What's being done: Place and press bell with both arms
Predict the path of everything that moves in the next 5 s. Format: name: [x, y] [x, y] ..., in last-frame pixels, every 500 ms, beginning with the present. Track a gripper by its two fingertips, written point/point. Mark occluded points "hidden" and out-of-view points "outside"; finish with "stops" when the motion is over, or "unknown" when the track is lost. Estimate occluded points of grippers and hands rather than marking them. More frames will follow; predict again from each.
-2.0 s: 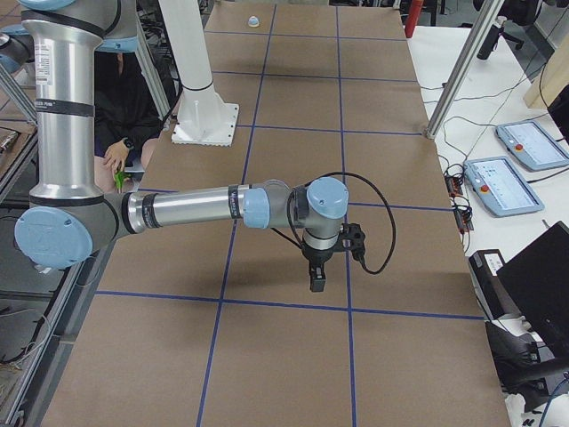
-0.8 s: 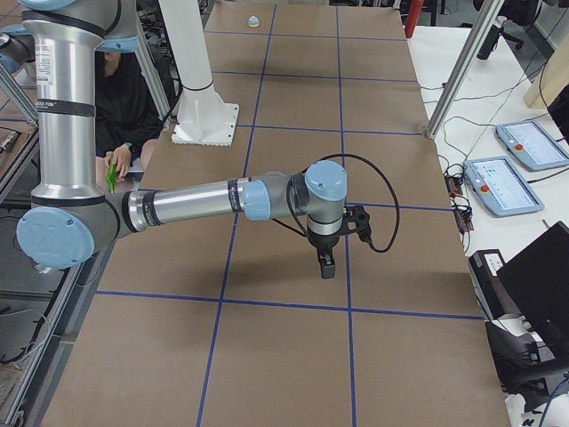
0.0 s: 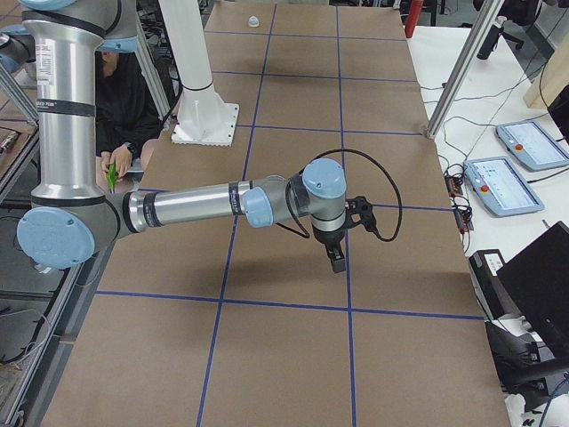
robot's left gripper: outside outside outside/[298, 7] [282, 5]/[279, 12] [272, 13]/[268, 19] [265, 19]/[260, 25] [258, 19]/[253, 24] [255, 19]/[251, 24] stops
robot's right gripper: [327, 241]/[337, 269] [332, 223]/[342, 249] [332, 216]/[341, 241] [332, 216]/[341, 241] [332, 216]/[341, 241] [331, 217]/[340, 242] [330, 218]/[338, 244] [328, 220]/[337, 245] stops

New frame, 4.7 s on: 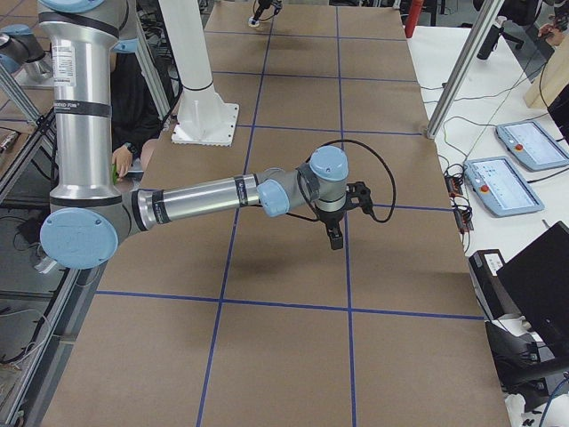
small blue and white bell: [253, 21] [253, 21] [253, 21] [253, 21] [253, 21] [253, 21] [253, 21] [253, 21] [253, 21] [266, 23] [285, 26]
robot's left gripper: [254, 21]/[249, 28] [255, 22]/[251, 29] [255, 22]/[250, 29] [254, 22]/[250, 29] [253, 23]/[249, 29] [253, 23]/[249, 29] [252, 24]/[249, 29] [252, 25]/[248, 29] [252, 23]/[248, 27] [260, 25]/[257, 29] [283, 29]/[281, 34]

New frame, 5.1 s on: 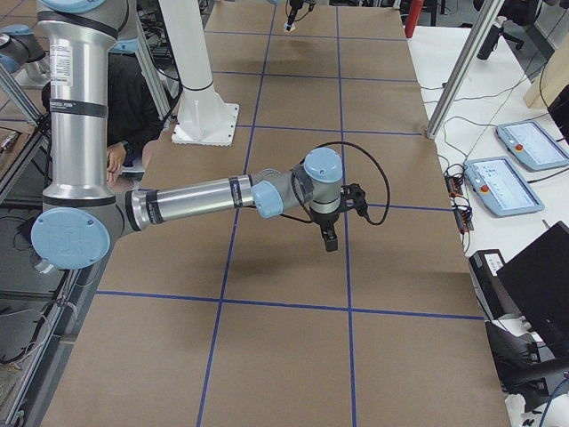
small blue and white bell: [289, 27] [303, 42] [318, 58] [331, 74] [329, 96] [325, 115] [321, 123] stops
robot's left gripper: [288, 29]/[286, 34] [313, 32]/[312, 38] [326, 47]/[327, 54] [328, 80]/[330, 88] [325, 106]/[327, 114] [320, 117]/[322, 126] [317, 123]/[319, 131] [316, 123]/[318, 133] [327, 113]/[330, 124] [349, 85]/[353, 94] [353, 53]/[354, 61]
robot's right gripper: [322, 223]/[330, 248] [322, 222]/[330, 248] [323, 221]/[331, 247] [324, 221]/[332, 246] [324, 221]/[332, 246] [324, 221]/[332, 246] [324, 221]/[332, 247] [324, 222]/[331, 247] [327, 216]/[335, 242] [340, 186]/[346, 212] [344, 156]/[350, 180]

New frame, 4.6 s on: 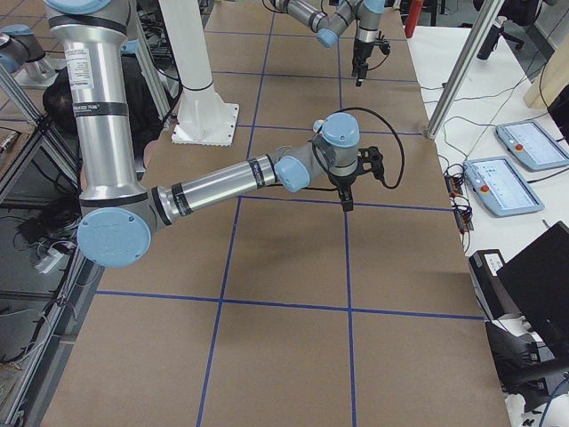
robot's left gripper: [350, 82]/[354, 90] [353, 49]/[353, 57] [342, 18]/[339, 25] outside/[316, 8] outside/[309, 5] stops
robot's right gripper: [340, 183]/[346, 209] [345, 152]/[350, 175] [344, 121]/[348, 141] [335, 105]/[338, 122] [326, 101]/[328, 113] [322, 114]/[323, 114] [321, 117]/[321, 117] [322, 120]/[322, 120] [319, 121]/[319, 121] stops

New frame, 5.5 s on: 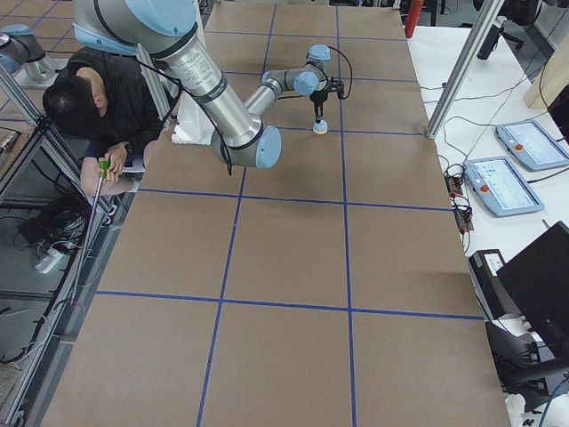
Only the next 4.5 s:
robot's right gripper: [318, 120]/[318, 120] [326, 114]/[326, 115] [341, 123]/[343, 136] [358, 156]/[366, 175] [360, 212]/[370, 236] [330, 260]/[337, 290] [319, 268]/[323, 299] stops

